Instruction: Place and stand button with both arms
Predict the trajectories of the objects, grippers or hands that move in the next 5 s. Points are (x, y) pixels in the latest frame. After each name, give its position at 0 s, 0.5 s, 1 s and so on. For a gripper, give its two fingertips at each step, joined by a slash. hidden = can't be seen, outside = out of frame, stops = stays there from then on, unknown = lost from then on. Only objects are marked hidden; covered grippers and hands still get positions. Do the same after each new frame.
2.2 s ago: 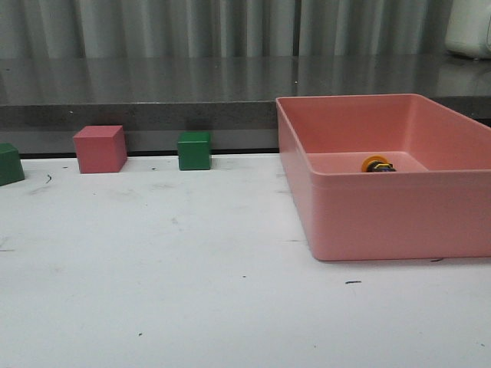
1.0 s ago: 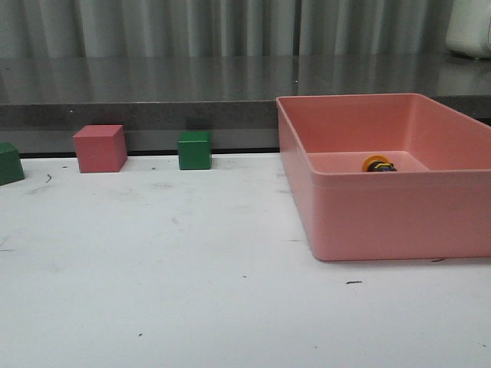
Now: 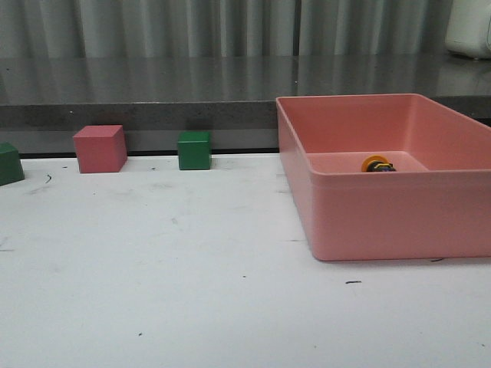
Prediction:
yellow-capped push button: (381, 170) (381, 170) (381, 170) (381, 170) (381, 170) (381, 170) (369, 159) (331, 105) (241, 101) (187, 150) (150, 197)
robot's right gripper: outside outside outside (434, 105)/(487, 105) (382, 156)/(426, 158) (363, 181)/(404, 184) (367, 178)/(389, 180) (336, 118)/(359, 121) (223, 109)/(253, 113) (167, 165)/(201, 168) (132, 210)/(162, 211)

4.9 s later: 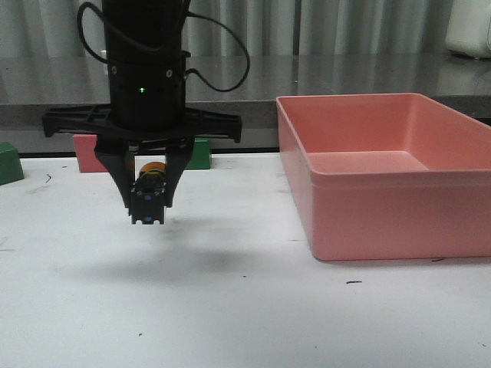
yellow-capped push button: (150, 194) (151, 208) (152, 223) (156, 229) stops
robot's right gripper: (135, 204)/(166, 204) (137, 230)/(166, 231) (137, 234)/(166, 235) (134, 235)/(172, 237) (123, 167)/(164, 166) (131, 37)/(180, 39) outside outside outside outside outside

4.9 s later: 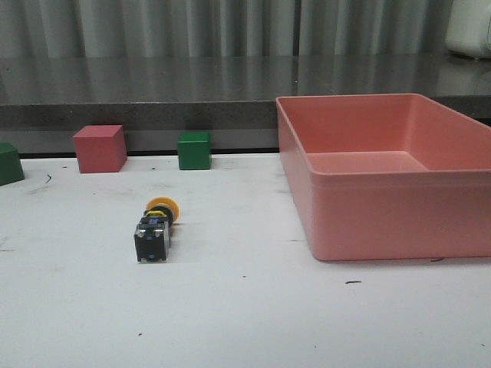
yellow-capped push button: (156, 229) (156, 229) (156, 229) (156, 229) (156, 229) (155, 229) (142, 213) (122, 188) hidden hidden hidden
robot's left gripper: outside outside/(30, 98) (70, 159)/(132, 156) (118, 199)/(174, 199) (133, 226)/(186, 226) (141, 236)/(186, 236) (150, 235)/(175, 236) (88, 157)/(115, 159) outside/(3, 133) outside/(21, 154) (33, 147)/(55, 146)

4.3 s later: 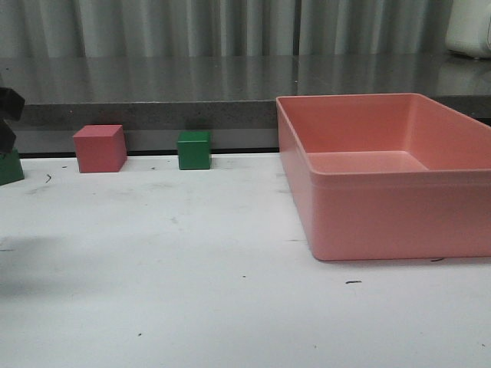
robot's left gripper: outside/(4, 154) (16, 146)/(40, 146) (52, 158)/(72, 157) (51, 202)/(71, 201) (48, 205)/(76, 204) (39, 226)/(81, 225) (16, 175)/(61, 174) outside outside outside outside

